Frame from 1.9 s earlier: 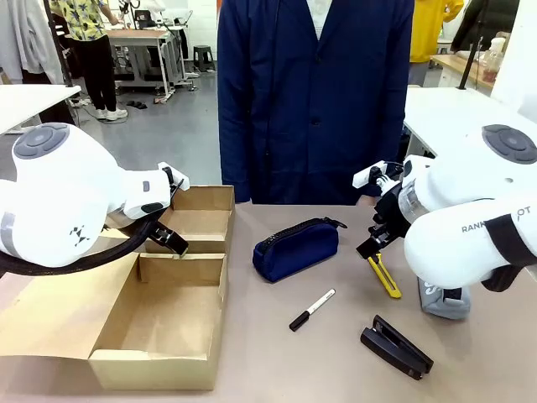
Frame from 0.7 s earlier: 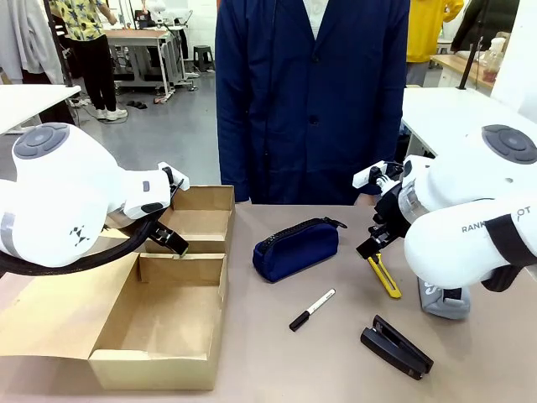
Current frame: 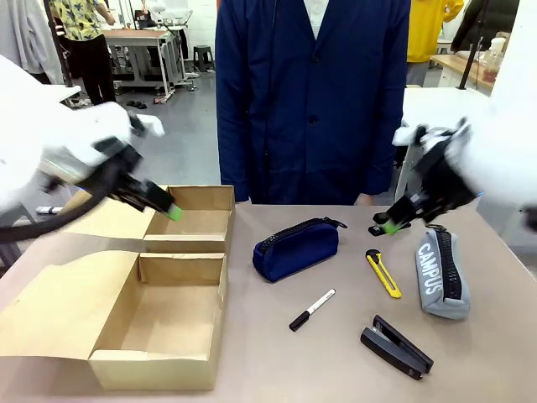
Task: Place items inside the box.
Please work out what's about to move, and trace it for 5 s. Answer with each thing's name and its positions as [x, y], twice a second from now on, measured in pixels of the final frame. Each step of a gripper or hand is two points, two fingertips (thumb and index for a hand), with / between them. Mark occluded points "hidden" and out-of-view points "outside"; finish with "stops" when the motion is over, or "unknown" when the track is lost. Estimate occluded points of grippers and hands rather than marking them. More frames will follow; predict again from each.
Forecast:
grey CAMPUS pencil case: [442, 273] [442, 273] [442, 273] [442, 273] [441, 271] [435, 260] [429, 250] [362, 199] [275, 178] [206, 188] [178, 211]
hand on the left: [251, 217]/[244, 230] [251, 217]/[245, 230] [252, 217]/[245, 230] [251, 217]/[245, 230] [252, 216]/[245, 229] [257, 210]/[250, 222] [262, 204]/[255, 215] [286, 160]/[281, 172] [264, 139]/[257, 154] [205, 153]/[190, 163] [185, 191]/[167, 197]
hand on the right: [352, 212]/[358, 226] [353, 212]/[359, 226] [353, 212]/[359, 226] [350, 206]/[354, 217] [350, 195]/[350, 203] [380, 206]/[387, 220] [410, 218]/[424, 238] [347, 174]/[361, 201] [303, 144]/[312, 165] [334, 182]/[341, 195] [348, 210]/[355, 221]
robot's left gripper: [175, 215]/[145, 206] outside outside outside stops
robot's right gripper: [426, 222]/[390, 228] outside outside outside outside outside outside outside outside/[528, 214] [518, 228]/[496, 217] [440, 203]/[432, 213]

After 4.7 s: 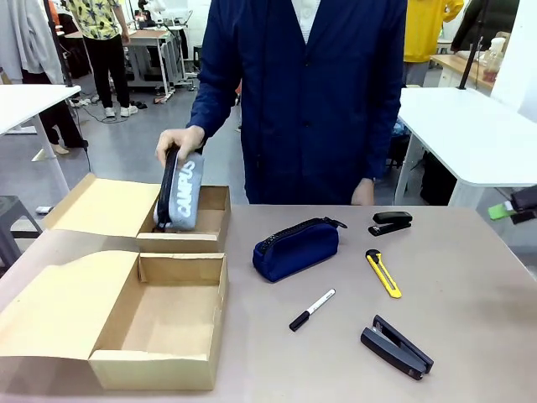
grey CAMPUS pencil case: [180, 190] [178, 219] stops
small black stapler: [390, 223] [390, 223] [390, 223] [390, 223] [390, 223] [409, 221] [433, 218] [456, 215] [511, 238] [478, 238] [420, 223]
white marker with black cap: [312, 310] [312, 310] [312, 310] [312, 310] [312, 310] [312, 310] [312, 310] [312, 310] [312, 311] [313, 301] [235, 226]
hand on the left: [181, 160]/[163, 165] [187, 203]/[168, 209] [188, 208]/[164, 217] [220, 201]/[208, 211] outside outside outside [305, 218]/[294, 232] [293, 315]/[305, 338] [300, 306]/[316, 321] [230, 228]/[229, 234]
hand on the right: [352, 207]/[358, 217] [346, 211]/[352, 222] [341, 210]/[347, 222] [340, 210]/[347, 222] [343, 209]/[349, 222] [348, 209]/[355, 222] [355, 210]/[361, 222] [361, 210]/[368, 222] [368, 207]/[374, 219] [368, 209]/[374, 221] [365, 211]/[371, 223]
robot's right gripper: [506, 218]/[485, 213] [409, 208]/[410, 224] [396, 214]/[402, 233] [389, 209]/[397, 230] [386, 219]/[392, 234] [387, 223]/[391, 234] [390, 226]/[392, 233] [446, 214]/[441, 219] [513, 236]/[505, 237] [476, 241]/[467, 238] [447, 223]/[436, 217]

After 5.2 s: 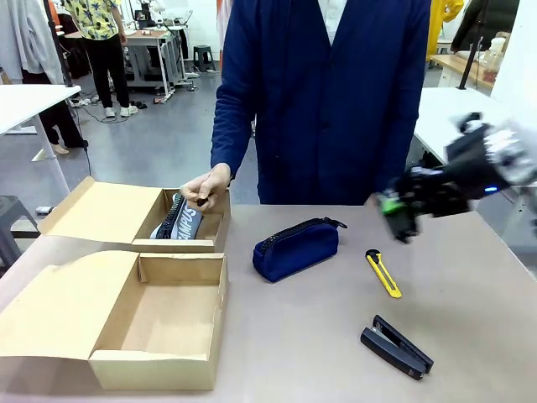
small black stapler: [397, 217] [279, 278] [226, 288] [188, 285] [186, 302] [184, 320] [183, 334] stops
white marker with black cap: [204, 196] [209, 222] hidden hidden hidden hidden hidden hidden [213, 224] stops
yellow utility knife: [383, 274] [383, 274] [383, 274] [383, 274] [383, 274] [383, 274] [384, 274] [384, 274] [384, 274] [381, 242] [334, 183]
hand on the left: [202, 197]/[194, 199] [206, 218]/[202, 230] [220, 205]/[215, 220] [237, 185]/[228, 198] outside outside outside outside [253, 211]/[246, 223] [265, 197]/[259, 208] [282, 173]/[279, 183]
hand on the right: [364, 212]/[370, 224] outside outside outside outside outside outside outside [378, 277]/[399, 294] [378, 240]/[395, 256] [344, 175]/[352, 190]
robot's right gripper: [391, 219]/[378, 212] [258, 290]/[243, 287] [260, 280]/[245, 276] [194, 282]/[177, 278] [190, 302]/[160, 298] [196, 294]/[156, 287] [216, 284]/[169, 273] [359, 277]/[321, 254] [523, 205]/[515, 150] outside outside

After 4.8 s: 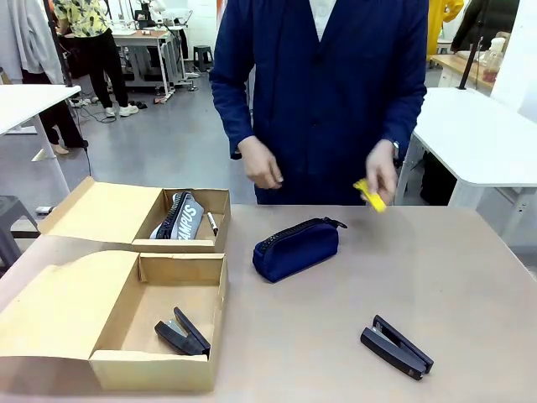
yellow utility knife: [369, 194] [281, 165] [247, 194] [212, 223] [206, 229] stops
large black stapler: [397, 348] [397, 348] [397, 348] [397, 348] [397, 348] [397, 348] [397, 348] [397, 348] [396, 348] [372, 273] [328, 202]
hand on the left: [281, 179]/[277, 187] [284, 164]/[281, 177] [269, 171]/[265, 180] [255, 178]/[249, 183] outside outside outside [244, 206]/[237, 219] [245, 204]/[238, 218] [256, 196]/[250, 206] [260, 194]/[251, 199]
hand on the right: [370, 191]/[383, 202] [305, 153]/[305, 171] [323, 178]/[326, 193] [342, 203]/[348, 216] [345, 208]/[352, 220] [343, 201]/[349, 210] [339, 215]/[348, 228] [343, 291]/[371, 321] [356, 334]/[389, 363] [344, 262]/[366, 283] [330, 186]/[343, 204]
robot's right gripper: outside outside outside outside/[530, 273] [456, 258]/[441, 266] [448, 206]/[444, 232] [445, 195]/[447, 225] outside outside outside [535, 176]/[523, 182]

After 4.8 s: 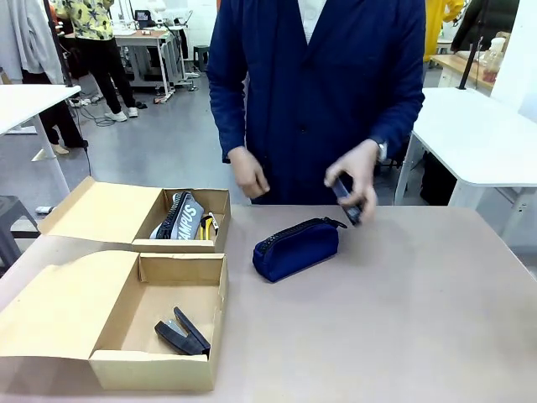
large black stapler: [347, 199] [298, 207] [249, 215] [200, 222] [196, 225] [196, 225] [196, 225] [196, 225] [196, 225] hidden hidden
navy blue pencil case: [296, 249] [296, 249] [296, 249] [296, 249] [297, 250] [299, 251] [299, 251] [303, 252] [310, 252] [336, 250] [361, 248]
cardboard box with hinged lid: [138, 217] [138, 217] [138, 217] [138, 217] [138, 217] [138, 217] [138, 217] [138, 217] [140, 217] [146, 217] [152, 218]
hand on the left: [268, 189]/[261, 195] [248, 201]/[237, 205] [228, 214]/[212, 215] [208, 226]/[188, 225] [223, 188]/[208, 197] [235, 200]/[225, 207] outside outside outside outside outside
hand on the right: [327, 183]/[341, 202] [335, 191]/[346, 207] [343, 198]/[351, 212] [351, 206]/[357, 217] [350, 208]/[356, 220] [345, 209]/[352, 221] [342, 208]/[348, 220] [343, 209]/[349, 220] [342, 208]/[348, 220] [333, 204]/[340, 216] [325, 200]/[331, 211]
robot's right gripper: outside [463, 176]/[457, 188] [344, 199]/[349, 218] [295, 228]/[304, 248] [292, 243]/[301, 263] [294, 241]/[302, 262] [297, 244]/[303, 258] [298, 252]/[300, 258] [304, 248]/[305, 249] [383, 211]/[383, 212] [437, 223]/[436, 224]

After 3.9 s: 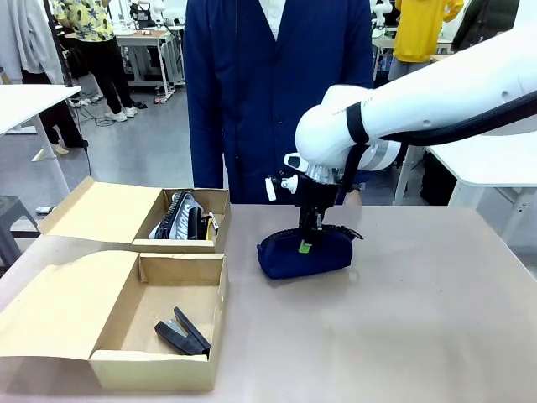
navy blue pencil case: [305, 253] [331, 251] [356, 248] [381, 246] [406, 244] [431, 242] [456, 240] [482, 238] [373, 242] [265, 247] [198, 252]
cardboard box with hinged lid: [138, 217] [145, 217] [151, 218] [157, 219] [164, 219] [170, 220] [177, 221] [183, 222] stops
hand on the right: [343, 209]/[350, 221] [335, 205]/[341, 216] [327, 201]/[333, 212] [318, 197]/[324, 208] [310, 193]/[315, 204] [302, 189]/[307, 199] [294, 185]/[298, 195] [285, 181]/[289, 191] [309, 192]/[314, 202] [334, 203]/[339, 214] [352, 209]/[357, 221]
robot's right gripper: [301, 251]/[302, 253] [359, 214]/[359, 216] [437, 221]/[436, 223] [409, 225]/[408, 226] [365, 229]/[362, 229] [365, 229]/[362, 229] [354, 233]/[351, 233] [485, 228]/[480, 229] [378, 206]/[374, 206] [201, 244]/[197, 244] [200, 239]/[196, 239]

